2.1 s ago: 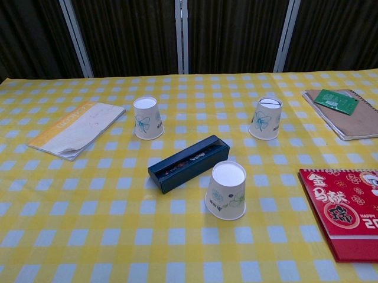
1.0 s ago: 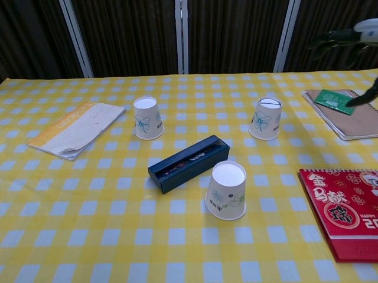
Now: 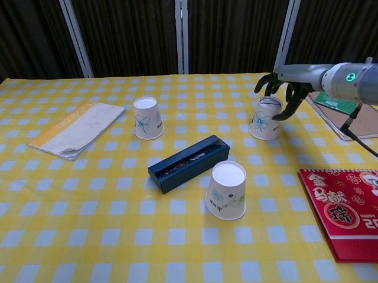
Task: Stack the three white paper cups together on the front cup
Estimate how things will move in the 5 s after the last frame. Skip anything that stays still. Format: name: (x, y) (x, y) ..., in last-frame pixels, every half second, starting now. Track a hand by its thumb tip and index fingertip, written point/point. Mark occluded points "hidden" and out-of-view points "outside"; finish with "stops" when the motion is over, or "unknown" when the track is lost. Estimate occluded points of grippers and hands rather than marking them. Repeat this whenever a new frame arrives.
white paper cup with black line: (266, 119) (263, 116) (253, 95) (237, 114) (232, 140) (228, 154) (226, 164) (227, 185) stops
right robot hand: (272, 119)/(255, 92) (267, 113)/(257, 97) (261, 92)/(246, 73) (255, 110)/(226, 86) (247, 139)/(216, 116) (242, 154)/(211, 131) (243, 160)/(202, 129) (270, 174)/(203, 111) (371, 131)/(319, 49) outside outside
left robot hand: outside outside outside outside outside outside outside outside outside (27, 84)/(58, 13) (115, 100)/(141, 52)

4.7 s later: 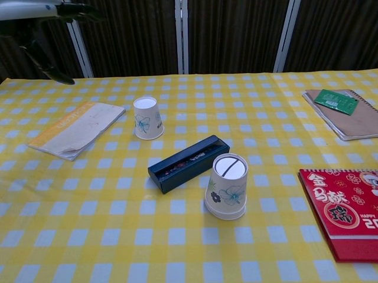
white paper cup with blue flowers: (148, 119) (148, 119) (148, 119) (145, 119) (155, 100) (196, 105) (223, 126) (229, 143) (229, 165) (227, 184) (227, 184)
left robot hand: (74, 83)/(103, 19) (142, 111)/(167, 74) (148, 121)/(166, 92) (145, 120)/(154, 103) (153, 103)/(164, 83) (189, 108)/(210, 83) (215, 132)/(243, 105) (222, 151)/(251, 126) (219, 163)/(260, 130) (209, 158)/(266, 104) (137, 123)/(177, 47)

